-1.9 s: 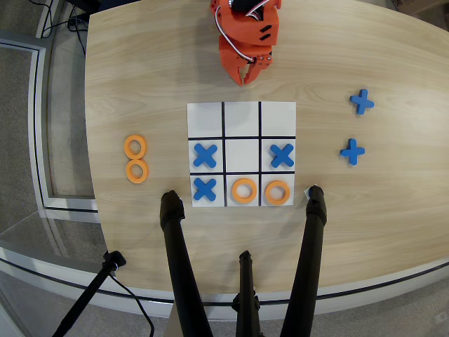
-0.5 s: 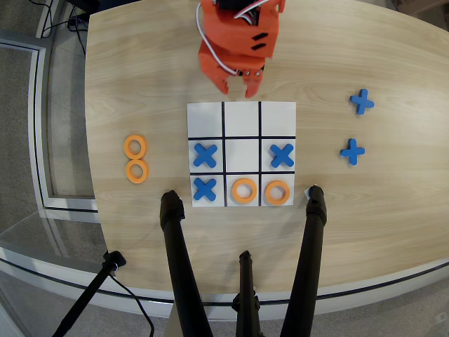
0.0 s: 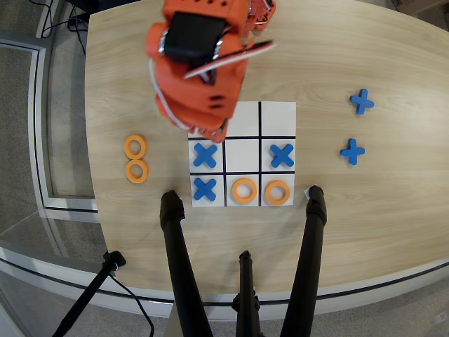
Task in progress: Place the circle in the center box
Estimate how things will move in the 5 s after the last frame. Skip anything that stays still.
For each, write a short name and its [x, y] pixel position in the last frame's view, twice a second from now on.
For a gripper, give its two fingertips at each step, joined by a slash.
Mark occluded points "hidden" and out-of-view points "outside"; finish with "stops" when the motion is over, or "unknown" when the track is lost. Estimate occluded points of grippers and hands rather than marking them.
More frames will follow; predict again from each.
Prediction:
gripper: [198, 132]/[211, 138] [157, 167]/[168, 175] [148, 178]/[160, 187] [143, 174]/[155, 182] [139, 176]/[150, 185] [133, 164]/[144, 173] [134, 148]/[145, 157] [135, 147]/[146, 155] [139, 142]/[150, 150] [143, 137]/[153, 145] [149, 121]/[160, 128]

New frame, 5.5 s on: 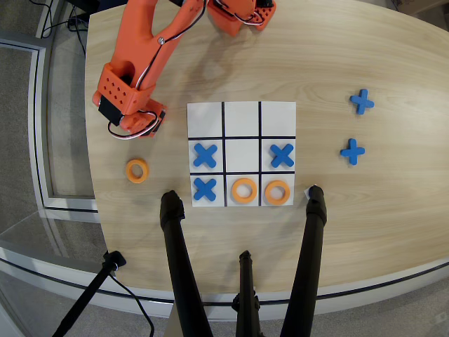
orange ring: hidden hidden [176, 130] [222, 147] [250, 157] hidden hidden hidden [239, 152] hidden [242, 155]
gripper: [155, 113]/[160, 115] [152, 115]/[154, 116] [186, 131]/[189, 132] [262, 139]/[265, 139] [257, 154]/[260, 155] [254, 153]/[257, 153] [252, 155]/[254, 156] [250, 155]/[252, 156] [251, 157]/[254, 157] [249, 162]/[258, 164] [231, 167]/[243, 171]

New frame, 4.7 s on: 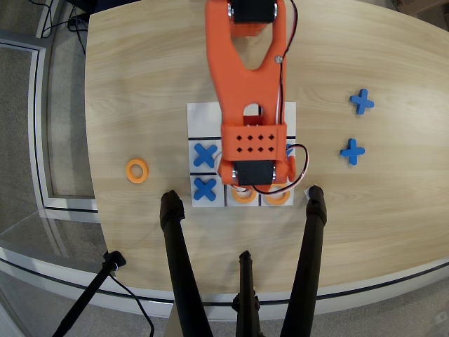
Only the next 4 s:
gripper: [245, 167]/[255, 170] [230, 142]/[243, 146] [247, 88]/[258, 88] [244, 81]/[252, 81] [220, 77]/[220, 77] [181, 47]/[181, 47] [175, 10]/[175, 11] stops

